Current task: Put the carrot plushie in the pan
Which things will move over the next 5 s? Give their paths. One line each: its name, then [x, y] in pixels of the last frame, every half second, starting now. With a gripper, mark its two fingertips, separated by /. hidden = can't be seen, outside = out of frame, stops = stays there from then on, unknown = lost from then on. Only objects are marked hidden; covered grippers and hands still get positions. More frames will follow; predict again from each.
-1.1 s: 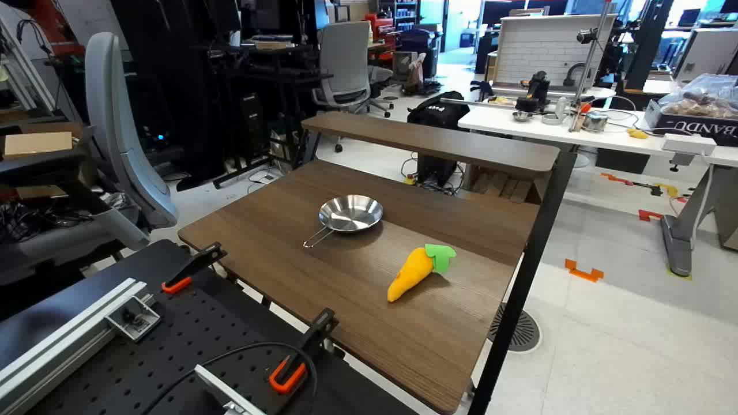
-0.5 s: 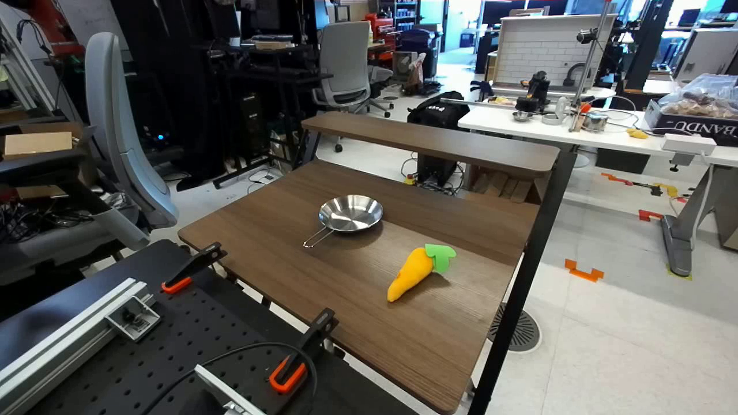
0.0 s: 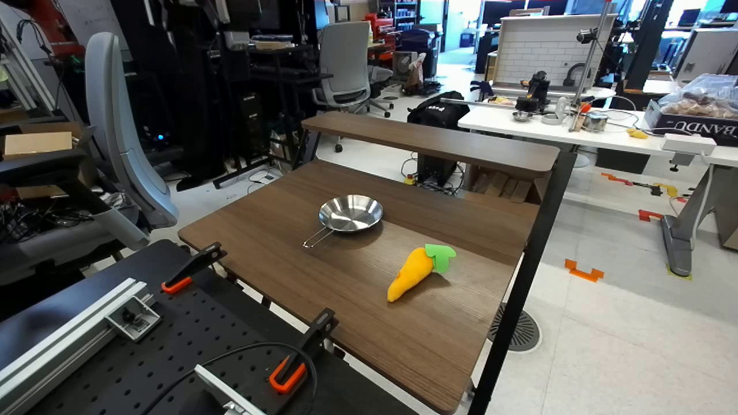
orange carrot plushie: [420, 270] [420, 270] [420, 270] [420, 270] [420, 270] [420, 270] [417, 270] [412, 270] [408, 270] [404, 261] [401, 251]
gripper: [238, 75]/[195, 70] [284, 152]/[243, 134] [330, 221]/[290, 193] [389, 241]/[345, 213] [426, 248]/[378, 226] [440, 259]/[392, 240] [446, 269]/[399, 254] [438, 261]/[394, 249] [423, 263]/[384, 251] [412, 267]/[396, 262] [408, 263]/[400, 261]

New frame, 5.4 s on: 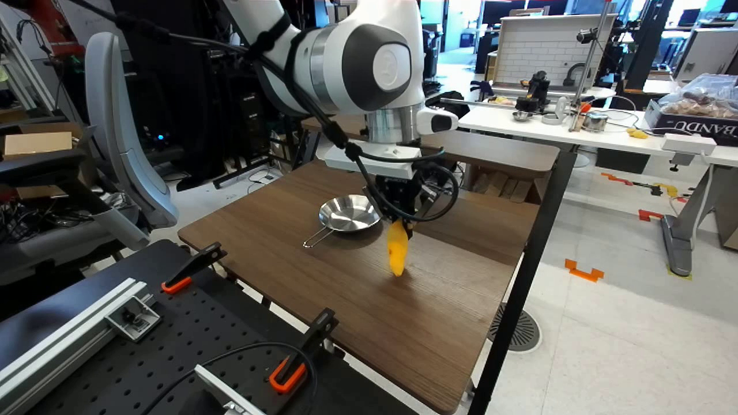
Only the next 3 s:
orange carrot plushie: [399, 243] [376, 203] [351, 192] [346, 201] [349, 214] stops
gripper: [406, 241]/[399, 238] [384, 200]/[377, 199] [357, 188]/[351, 187] [354, 196]/[344, 194] [364, 198]/[334, 193] [368, 188]/[332, 183] [356, 167]/[319, 160]

